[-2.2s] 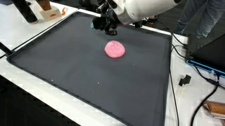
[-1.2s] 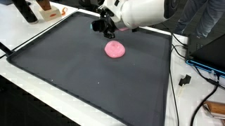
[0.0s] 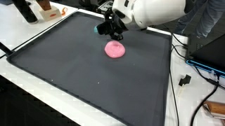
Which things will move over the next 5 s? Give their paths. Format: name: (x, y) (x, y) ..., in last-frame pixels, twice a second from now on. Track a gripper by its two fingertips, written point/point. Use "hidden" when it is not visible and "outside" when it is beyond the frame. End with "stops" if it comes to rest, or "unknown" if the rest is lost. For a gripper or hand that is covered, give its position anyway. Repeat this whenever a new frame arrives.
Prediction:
teal measuring scoop: (98, 29) (98, 29) (98, 30) (99, 29) (102, 23) (108, 20) (110, 20) (112, 20) (115, 20) (123, 20) (130, 22)
gripper: (102, 25)/(105, 34) (104, 26)/(107, 35) (103, 28)/(108, 37) (101, 23)/(107, 32) (104, 12)/(112, 21) (108, 5)/(118, 12) (111, 5)/(122, 9) (110, 5)/(122, 10) (111, 6)/(122, 10) (116, 6)/(128, 7) (120, 12)/(132, 8)

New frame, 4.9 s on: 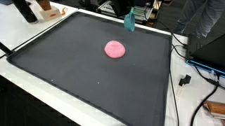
teal measuring scoop: (129, 21) (131, 25) (131, 29) (131, 33) (129, 37) (128, 41) (127, 43) (128, 43) (128, 43) (128, 42) (126, 39)
gripper: (119, 10)/(132, 7) (119, 18)/(130, 13) (119, 24)/(129, 19) (120, 27)/(130, 23) (117, 32)/(126, 29) (116, 36)/(124, 34) (116, 37)/(124, 35) (117, 37)/(124, 35) (117, 37)/(125, 36) (117, 37)/(124, 35) (115, 33)/(123, 31)

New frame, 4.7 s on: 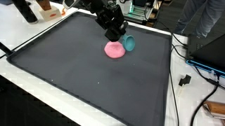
teal measuring scoop: (128, 41) (125, 37) (121, 32) (117, 27) (115, 24) (114, 23) (115, 23) (116, 23) (116, 25) (116, 29) (115, 34)
gripper: (116, 35)/(124, 34) (114, 29)/(122, 28) (109, 21)/(118, 20) (108, 15)/(118, 16) (107, 10)/(118, 12) (107, 9)/(117, 11) (107, 9)/(117, 12) (107, 12)/(117, 11) (105, 17)/(113, 14) (104, 26)/(111, 23) (105, 29)/(111, 26)

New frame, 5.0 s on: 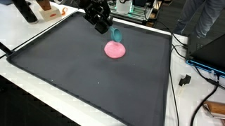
teal measuring scoop: (115, 34) (115, 35) (114, 36) (114, 38) (113, 40) (112, 41) (112, 41) (112, 41) (112, 41) (112, 40) (111, 38)
gripper: (105, 29)/(111, 26) (105, 31)/(111, 26) (104, 33)/(110, 27) (104, 36)/(109, 30) (103, 38)/(108, 32) (102, 39)/(107, 34) (102, 40)/(106, 35) (101, 40)/(106, 35) (102, 40)/(106, 34) (102, 39)/(107, 34) (101, 35)/(106, 29)

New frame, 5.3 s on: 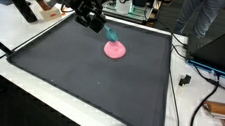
teal measuring scoop: (110, 34) (106, 30) (105, 27) (105, 25) (104, 25) (103, 25) (101, 26) (100, 29) (99, 27) hidden hidden
gripper: (99, 29)/(106, 23) (96, 23)/(104, 19) (97, 19)/(106, 17) (96, 15)/(106, 15) (97, 15)/(107, 14) (97, 15)/(108, 14) (95, 16)/(105, 18) (96, 20)/(104, 25) (98, 18)/(103, 26) (102, 16)/(106, 25) (103, 17)/(106, 26)

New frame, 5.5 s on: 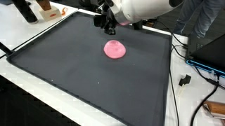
teal measuring scoop: hidden hidden hidden hidden hidden hidden hidden (100, 29) (101, 29) (104, 28) (107, 27)
gripper: (101, 18)/(102, 27) (100, 19)/(101, 28) (100, 19)/(101, 29) (99, 19)/(101, 29) (97, 18)/(100, 28) (94, 19)/(99, 28) (94, 20)/(101, 28) (95, 20)/(103, 27) (95, 23)/(105, 28) (98, 21)/(107, 24) (100, 20)/(110, 22)

